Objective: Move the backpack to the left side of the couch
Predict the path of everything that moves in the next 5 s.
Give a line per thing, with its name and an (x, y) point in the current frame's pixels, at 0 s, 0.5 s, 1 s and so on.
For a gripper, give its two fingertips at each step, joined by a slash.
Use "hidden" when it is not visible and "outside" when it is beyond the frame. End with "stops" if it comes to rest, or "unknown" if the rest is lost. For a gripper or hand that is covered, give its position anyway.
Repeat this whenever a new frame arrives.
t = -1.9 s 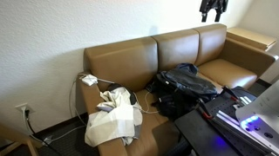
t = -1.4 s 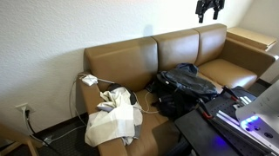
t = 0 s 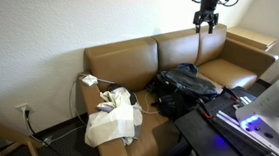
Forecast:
gripper: (209, 34)/(198, 33) (203, 38)/(193, 39) (184, 56)/(174, 55) (179, 77)/(168, 78) (177, 73)/(166, 73) (177, 73)/(167, 74) (177, 71)/(166, 71) (174, 72)/(164, 71) (171, 75)/(161, 73) (172, 76)/(161, 75) (168, 77)/(157, 77)

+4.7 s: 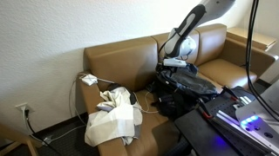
dark gray backpack: (185, 89) (185, 89) (185, 89) (185, 89) (185, 89) (185, 89) (183, 87) (173, 77) (166, 69) (152, 70) (133, 69)
gripper: (170, 77)/(159, 76) (166, 79)/(155, 80) (165, 80)/(154, 81) (166, 88)/(156, 90) (163, 88)/(158, 90) (161, 87)/(161, 87) (160, 78)/(159, 78) (158, 50)/(158, 50) (155, 40)/(155, 40) (139, 31)/(139, 31) (126, 39)/(126, 39)

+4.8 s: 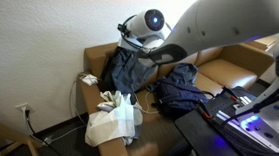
dark gray backpack: (132, 69) (134, 69) (134, 61) (142, 71) (142, 74) (140, 73) (140, 73) (142, 73) (145, 74) stops
gripper: (125, 32)/(124, 32) (132, 37)/(132, 37) (133, 22)/(133, 22) (140, 40)/(140, 40) (143, 55)/(143, 55) (128, 55)/(127, 56) (125, 56)/(120, 58) (131, 57)/(121, 62) (148, 59)/(137, 63) (148, 59)/(137, 63) (152, 51)/(141, 50)

